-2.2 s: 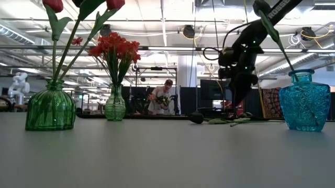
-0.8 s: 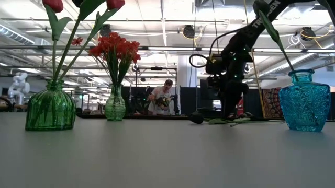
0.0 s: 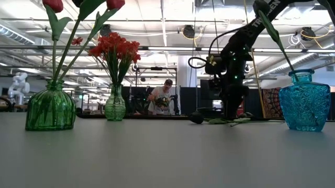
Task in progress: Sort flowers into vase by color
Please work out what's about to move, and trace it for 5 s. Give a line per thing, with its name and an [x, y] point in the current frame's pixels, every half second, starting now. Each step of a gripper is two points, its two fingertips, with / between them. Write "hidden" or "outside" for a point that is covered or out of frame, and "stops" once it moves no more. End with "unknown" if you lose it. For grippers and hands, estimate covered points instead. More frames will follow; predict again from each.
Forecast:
black tulip with green stem: [230, 120] [230, 120] [230, 120] [231, 117] [230, 103] [230, 89] [236, 67] [255, 33] [274, 11] [283, 9] [284, 12]
robot's right gripper: [227, 119]/[225, 119] [230, 123]/[227, 122] [230, 123]/[228, 122] [232, 123]/[231, 123] [232, 123]/[232, 123] [228, 106]/[228, 106] [230, 67]/[230, 67] [248, 30]/[248, 30] [273, 3]/[273, 3] [278, 7]/[278, 7] [282, 11]/[282, 11]

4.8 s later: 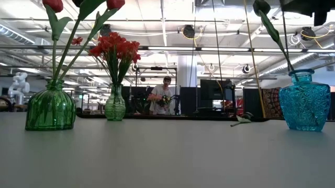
black tulip with green stem: [284, 13] [285, 12] [289, 11] [291, 16] [296, 27] [304, 38] [304, 46] [304, 55] [303, 60] stops
robot's right gripper: [280, 10]/[280, 10] [280, 5]/[280, 5] outside outside [286, 8]/[285, 9] [290, 6]/[283, 18] [301, 4]/[294, 18] [301, 16]/[298, 30] [303, 31]/[298, 45] [319, 22]/[313, 34] outside/[334, 2]

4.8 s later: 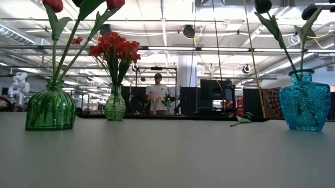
robot's right gripper: [331, 1]/[330, 10] [321, 7]/[323, 7] [273, 17]/[276, 18] [258, 23]/[263, 24] [254, 22]/[258, 24] [231, 41]/[235, 43] [224, 68]/[228, 69] [234, 91]/[239, 92] [240, 104]/[246, 104] [239, 108]/[245, 109] [243, 119]/[249, 120]

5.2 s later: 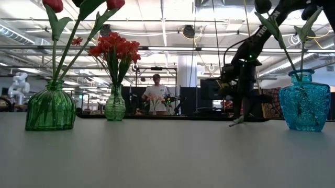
black tulip with green stem: [241, 120] [238, 120] [239, 121] [241, 121] [244, 115] [245, 82] [248, 47] [256, 30] [265, 15] [276, 15] [283, 21]
robot's right gripper: [238, 119]/[244, 120] [235, 118]/[241, 119] [236, 121]/[242, 122] [238, 124]/[243, 124] [238, 119]/[239, 119] [232, 76]/[232, 76] [242, 38]/[242, 38] [247, 14]/[247, 15] outside outside outside

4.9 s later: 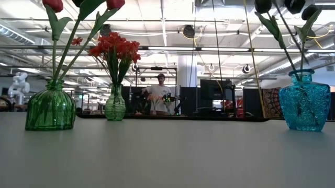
black tulip with green stem: [283, 19] [284, 32] [287, 49] [290, 56] stops
robot's right gripper: outside [264, 2]/[264, 2] [268, 6]/[267, 10] outside/[271, 4] outside outside outside outside outside outside outside

